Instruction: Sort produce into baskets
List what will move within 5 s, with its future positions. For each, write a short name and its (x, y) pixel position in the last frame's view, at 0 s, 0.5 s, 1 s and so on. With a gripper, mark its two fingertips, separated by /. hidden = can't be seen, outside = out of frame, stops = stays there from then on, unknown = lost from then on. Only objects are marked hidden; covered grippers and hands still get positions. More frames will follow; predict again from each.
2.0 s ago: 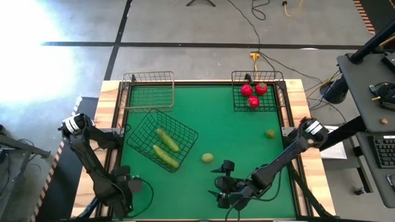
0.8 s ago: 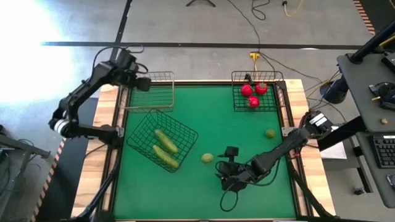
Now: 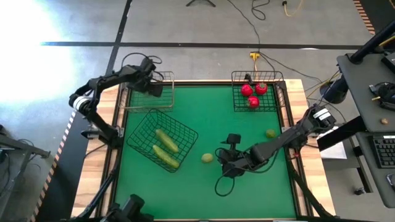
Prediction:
small green lime: (147, 92) (150, 96) (153, 97) hidden hidden hidden hidden hidden hidden (155, 99) (155, 99)
pale green lime: (207, 158) (207, 158) (207, 158) (206, 157) (208, 138) (207, 120) (205, 113) stops
robot's left gripper: (147, 92)/(153, 93) (148, 95)/(155, 97) (156, 88)/(163, 91) (169, 96)/(176, 102) (177, 98)/(182, 105) (179, 100)/(183, 108) (177, 100)/(182, 107) (190, 101)/(193, 109) (205, 98)/(206, 107) (206, 106)/(208, 114) (205, 106)/(206, 116)
robot's right gripper: (218, 159)/(221, 143) (218, 157)/(221, 141) (210, 163)/(210, 148) (208, 163)/(207, 151) (211, 143)/(212, 138) (206, 115)/(207, 110) (205, 117)/(207, 109) (213, 116)/(215, 103) (227, 115)/(233, 102) (229, 125)/(235, 112) (228, 124)/(234, 111)

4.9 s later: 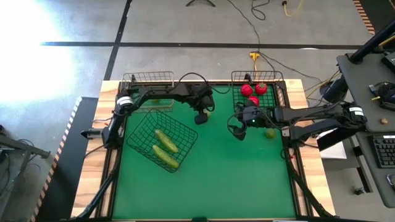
pale green lime: (205, 113) (205, 112) (205, 110) (197, 102) (167, 86) (149, 85) (145, 97) (144, 102) hidden (144, 102) (144, 102)
green lime: (270, 133) (270, 133) (270, 133) (270, 133) (270, 133) hidden hidden hidden hidden hidden (214, 182)
robot's left gripper: (206, 107)/(207, 117) (202, 106)/(202, 115) (205, 108)/(206, 113) (201, 103)/(201, 108) (158, 82)/(162, 85) (147, 90)/(151, 92) (142, 98)/(148, 102) (140, 92)/(147, 97) (158, 94)/(162, 102) (169, 138)/(168, 150) (167, 175)/(165, 188)
robot's right gripper: (228, 124)/(234, 111) (228, 124)/(234, 111) (230, 125)/(235, 112) (231, 125)/(237, 113) (235, 128)/(243, 117) (254, 135)/(265, 127) (257, 134)/(270, 128) (262, 140)/(273, 133) (257, 135)/(263, 131) (236, 147)/(240, 143) (220, 178)/(223, 173)

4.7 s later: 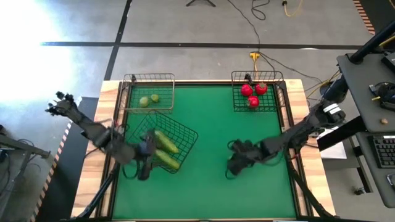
green lime: hidden (214, 182) (204, 185) (203, 187) (203, 187) (203, 187) (204, 187) (202, 183) (197, 175) (162, 115) hidden
robot's left gripper: (169, 152)/(167, 164) (168, 183)/(167, 195) (175, 197)/(175, 209) (180, 198)/(181, 209) (187, 190)/(190, 204) (196, 178)/(198, 192) (203, 180)/(204, 195) (206, 185)/(206, 193) (202, 182)/(202, 189) (161, 110)/(165, 115) (138, 89)/(143, 91)
robot's right gripper: (228, 160)/(231, 155) (211, 183)/(214, 177) (200, 189)/(202, 180) (200, 193)/(203, 179) (207, 195)/(209, 179) (211, 200)/(215, 183) (213, 202)/(216, 185) (214, 202)/(217, 185) (214, 201)/(217, 184) (214, 199)/(217, 182) (220, 198)/(220, 182)

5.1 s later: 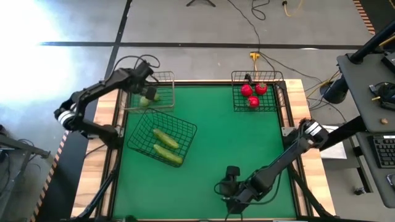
robot's left gripper: (138, 89)/(143, 91) (145, 95)/(150, 98) (142, 94)/(150, 99) (154, 94)/(161, 100) (158, 114)/(159, 126) (157, 115)/(156, 126) (154, 121)/(154, 130) (156, 123)/(155, 132) (157, 124)/(156, 134) (159, 128)/(159, 137) (160, 129)/(160, 138)
robot's right gripper: (221, 199)/(221, 183) (228, 182)/(227, 167) (222, 166)/(221, 152) (209, 142)/(209, 141) (224, 125)/(224, 125) (243, 124)/(243, 124) (250, 128)/(250, 128) (250, 130)/(250, 130) (249, 137)/(249, 137) stops

